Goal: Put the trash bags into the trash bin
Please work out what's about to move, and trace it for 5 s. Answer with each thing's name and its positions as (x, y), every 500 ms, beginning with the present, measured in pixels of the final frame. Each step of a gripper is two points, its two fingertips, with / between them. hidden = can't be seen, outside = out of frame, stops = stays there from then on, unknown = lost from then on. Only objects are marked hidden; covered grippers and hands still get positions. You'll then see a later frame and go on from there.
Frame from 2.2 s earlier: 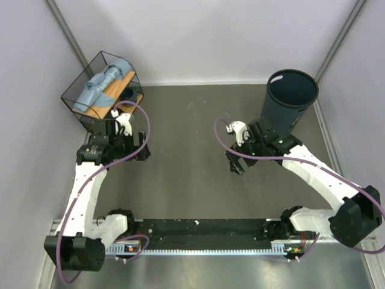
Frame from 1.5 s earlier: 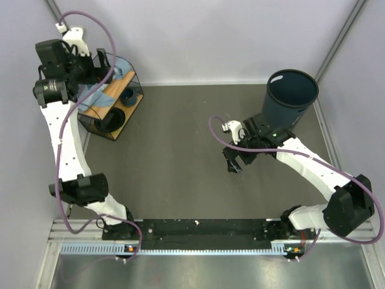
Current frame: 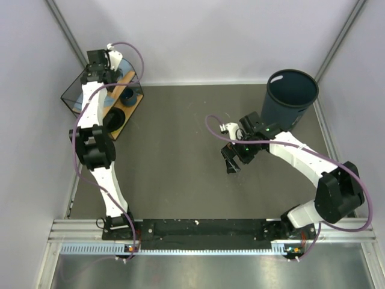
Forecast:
light blue trash bag: (101, 86) (101, 86) (101, 86) (118, 91) (140, 98) (162, 104) (186, 114) (176, 113) (162, 114) (187, 143) (193, 180)
light blue trash bag: (101, 86) (101, 86) (101, 86) (118, 91) (140, 98) (162, 104) (186, 114) (176, 113) (162, 114) (187, 143) (193, 180)
robot's left gripper: (93, 79)/(107, 86) (91, 81)/(104, 89) (100, 88)/(100, 88) (106, 88)/(106, 88) (134, 100)/(134, 100) (151, 95)/(151, 95) (184, 102)/(184, 102) (172, 100)/(172, 100) (157, 104)/(157, 104) (193, 126)/(193, 126) (180, 165)/(184, 166)
robot's right gripper: (228, 172)/(240, 160) (228, 173)/(240, 161) (228, 172)/(239, 160) (226, 171)/(238, 160) (228, 172)/(239, 161) (234, 175)/(244, 163) (233, 173)/(243, 161) (231, 171)/(241, 159) (231, 169)/(241, 157) (234, 170)/(243, 156) (237, 179)/(246, 166)

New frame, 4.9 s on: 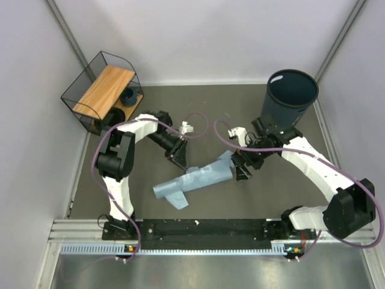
light blue trash bag: (194, 180) (192, 179) (192, 179) (192, 179) (192, 177) (191, 175) (190, 173) (188, 166) stops
light blue trash bag: (194, 180) (192, 179) (192, 179) (192, 179) (192, 177) (191, 175) (190, 173) (188, 167) stops
robot's left gripper: (185, 168)/(187, 169) (163, 165)/(163, 178) (178, 188)/(170, 202) (180, 193)/(171, 203) (184, 180)/(184, 180) (187, 138)/(187, 138) (187, 122)/(187, 122) (188, 112)/(188, 112) (185, 116)/(185, 116) (182, 112)/(182, 112) (168, 109)/(175, 114)
robot's right gripper: (237, 179)/(246, 165) (233, 175)/(243, 163) (233, 172)/(243, 163) (233, 172)/(243, 163) (234, 171)/(245, 163) (237, 164)/(249, 156) (236, 159)/(247, 151) (237, 159)/(247, 153) (235, 167)/(244, 161) (242, 160)/(242, 160) (245, 142)/(245, 142)

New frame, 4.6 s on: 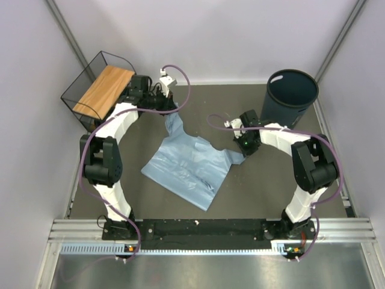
robot's left gripper: (178, 109)/(178, 109) (173, 116)/(180, 122) (205, 160)/(211, 167) (215, 158)/(223, 166) (220, 152)/(228, 159) (223, 153)/(223, 153) (223, 151)/(223, 151) (214, 146)/(214, 146) (210, 150)/(210, 150) (200, 148)/(200, 148) (188, 149)/(195, 155)
robot's right gripper: (245, 156)/(245, 156) (244, 138)/(244, 138) (242, 137)/(242, 137) (240, 138)/(240, 138) (236, 139)/(236, 139) (235, 139)/(235, 139) (232, 139)/(240, 137) (229, 145)/(238, 143) (220, 155)/(228, 158) (222, 157)/(222, 157) (223, 159)/(223, 159)

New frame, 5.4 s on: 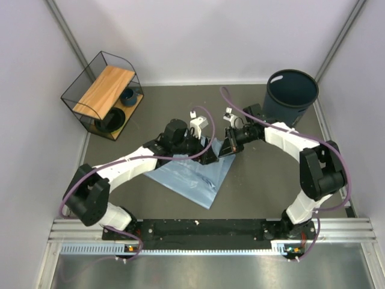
light blue trash bag: (190, 167) (189, 165) (189, 162) (185, 159) (182, 158) (183, 130) (197, 111) (207, 106) (205, 106) stops
robot's left gripper: (208, 153)/(218, 159) (211, 152)/(211, 152) (201, 151)/(201, 151) (196, 153)/(196, 153) (177, 129)/(177, 129) (184, 78)/(184, 78) (204, 57)/(204, 57) (205, 70)/(215, 76) (169, 129)/(171, 144) (179, 182)/(175, 192) (180, 186)/(175, 194)
robot's right gripper: (217, 156)/(217, 156) (215, 157)/(215, 157) (215, 161)/(222, 160) (217, 158)/(224, 157) (218, 158)/(224, 156) (218, 153)/(226, 152) (229, 128)/(240, 126) (231, 137)/(242, 135) (228, 143)/(238, 141) (227, 147)/(236, 145) (227, 148)/(236, 147)

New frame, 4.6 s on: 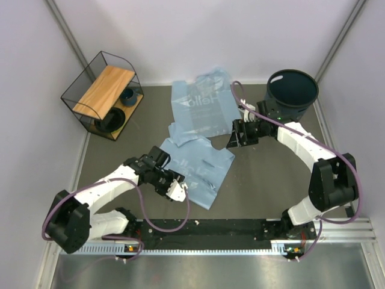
light blue trash bag: (191, 169) (191, 169) (192, 177) (191, 175) (192, 176) (193, 177) (193, 178) (192, 180) stops
robot's left gripper: (180, 183)/(175, 193) (178, 188)/(176, 191) (180, 205)/(180, 205) (191, 179)/(191, 179) (186, 181)/(182, 198) (192, 189)/(192, 189) (184, 203)/(184, 203) (188, 179)/(187, 185) (185, 172)/(184, 191) (190, 195)/(184, 213) (185, 213)/(185, 213)
robot's right gripper: (227, 147)/(236, 146) (227, 148)/(236, 147) (227, 148)/(236, 147) (227, 148)/(236, 147) (227, 150)/(237, 148) (227, 151)/(237, 150) (227, 153)/(236, 152) (227, 152)/(236, 151) (226, 154)/(234, 152) (220, 162)/(225, 160) (209, 177)/(213, 175)

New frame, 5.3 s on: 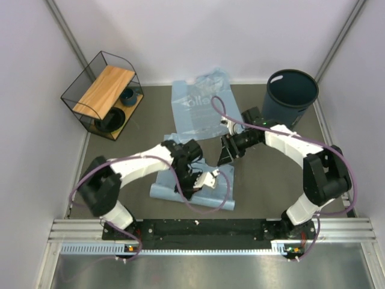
robot's left gripper: (190, 201)/(190, 201) (192, 187)/(191, 188) (192, 172)/(190, 181) (185, 183)/(183, 200) (190, 194)/(187, 208) (188, 201)/(188, 201) (193, 189)/(193, 189) (195, 174)/(195, 174) (183, 166)/(184, 172) (191, 181)/(190, 197) (201, 175)/(201, 186)
robot's right gripper: (217, 165)/(223, 161) (222, 170)/(226, 166) (222, 172)/(226, 171) (215, 170)/(218, 168) (205, 175)/(207, 174) (203, 180)/(206, 178) (206, 168)/(212, 165) (214, 169)/(219, 165) (218, 175)/(221, 174) stops

